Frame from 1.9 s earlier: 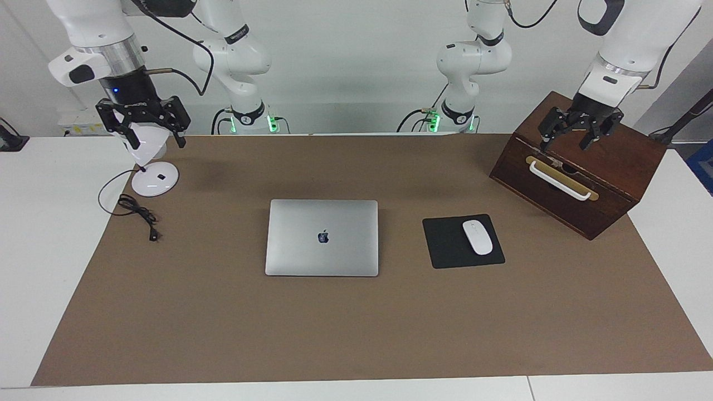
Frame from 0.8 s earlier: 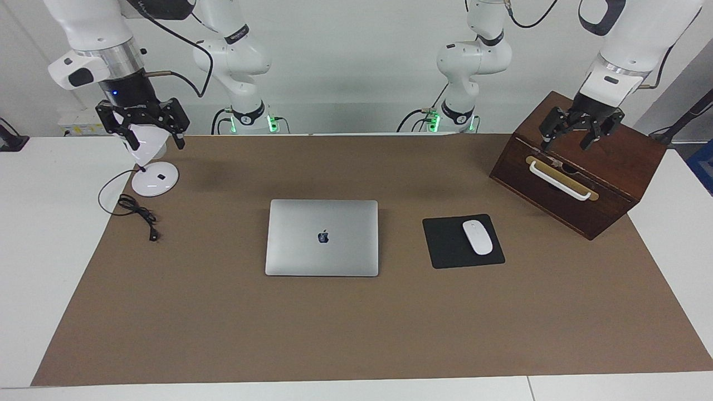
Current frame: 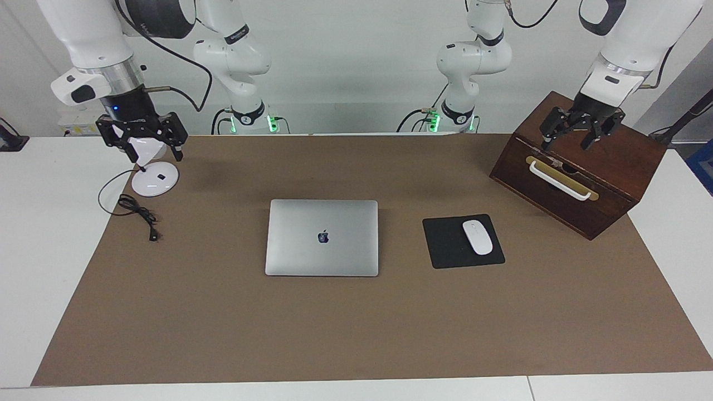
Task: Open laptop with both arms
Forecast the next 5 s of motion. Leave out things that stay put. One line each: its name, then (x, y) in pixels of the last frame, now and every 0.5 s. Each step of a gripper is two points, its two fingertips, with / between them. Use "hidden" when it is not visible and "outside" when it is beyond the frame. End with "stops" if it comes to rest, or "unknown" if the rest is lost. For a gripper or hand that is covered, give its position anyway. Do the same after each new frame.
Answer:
robot's left gripper: (547, 148)/(583, 147) (554, 152)/(571, 151) (566, 157)/(567, 157) (546, 181)/(546, 181) (509, 188)/(509, 188) (470, 198)/(471, 198) (439, 212)/(439, 212) (413, 209)/(413, 209) (390, 208)/(391, 208) (374, 211)/(374, 211) (370, 215)/(371, 215)
robot's right gripper: (137, 160)/(179, 159) (131, 184)/(171, 178) (150, 201)/(185, 193) (187, 211)/(215, 202) (242, 204)/(262, 199) (293, 188)/(307, 187) (311, 180)/(321, 184) (318, 175)/(328, 182) (315, 178)/(326, 185) (310, 185)/(322, 194) (304, 191)/(316, 199)

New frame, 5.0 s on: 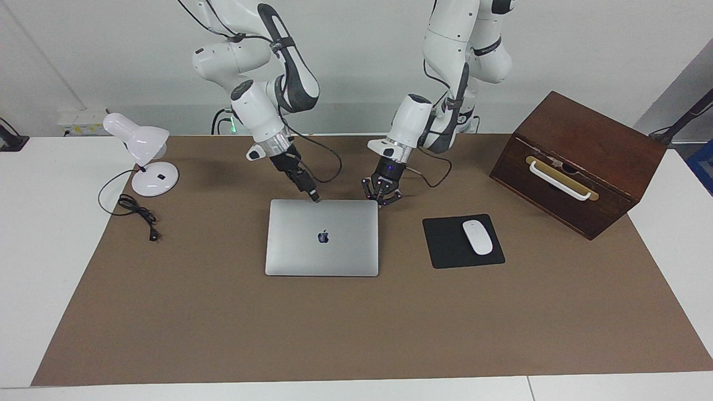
robot's right gripper: (304, 191)/(316, 200) (304, 193)/(316, 201) (303, 194)/(316, 202) (305, 196)/(318, 204) (305, 204)/(318, 210) (297, 210)/(311, 216) (297, 218)/(312, 221) (291, 229)/(308, 231) (289, 234)/(306, 236) (288, 241)/(305, 242) (282, 247)/(298, 248)

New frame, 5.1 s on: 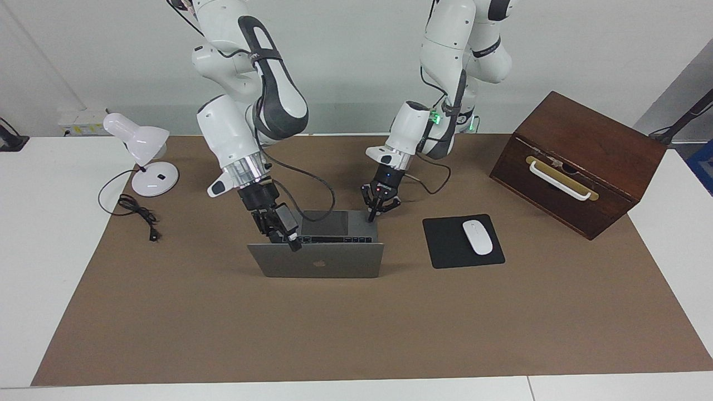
robot's left gripper: (370, 221)/(370, 221) (370, 221)/(370, 221) (370, 221)/(370, 221) (370, 222)/(371, 222) (372, 223)/(372, 223) (373, 226)/(374, 226) (378, 228)/(378, 228) (386, 227)/(386, 227) (396, 221)/(396, 221) (418, 215)/(418, 215) (467, 198)/(468, 198)
robot's right gripper: (281, 249)/(297, 250) (281, 255)/(298, 256) (285, 256)/(301, 257) (351, 224)/(365, 218) (334, 234)/(351, 222) (263, 268)/(294, 250) (188, 277)/(229, 254) (158, 251)/(206, 230) (145, 223)/(191, 212) (144, 194)/(186, 195) (149, 183)/(191, 185)

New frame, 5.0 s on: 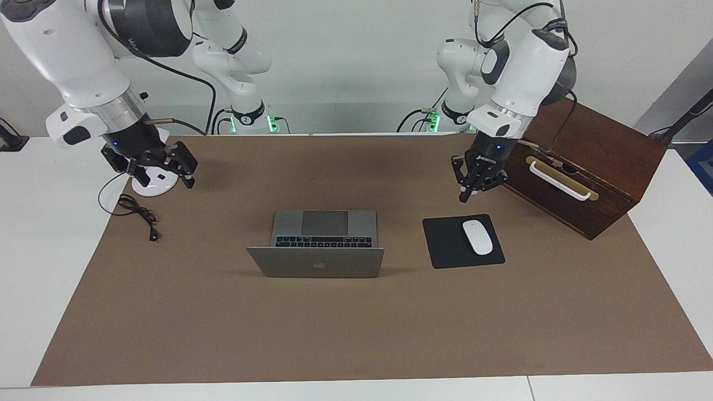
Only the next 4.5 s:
robot's left gripper: (464, 200)/(464, 200) (500, 187)/(500, 187) (528, 169)/(528, 169) (536, 159)/(557, 164) (546, 150)/(586, 158) (541, 143)/(577, 148) (537, 135)/(571, 136) (553, 130)/(587, 130) (555, 136)/(589, 136) (553, 137)/(587, 137)
robot's right gripper: (149, 183)/(190, 185) (168, 176)/(206, 177) (176, 157)/(212, 158) (170, 157)/(208, 158) (157, 143)/(196, 146) (142, 138)/(181, 141) stops

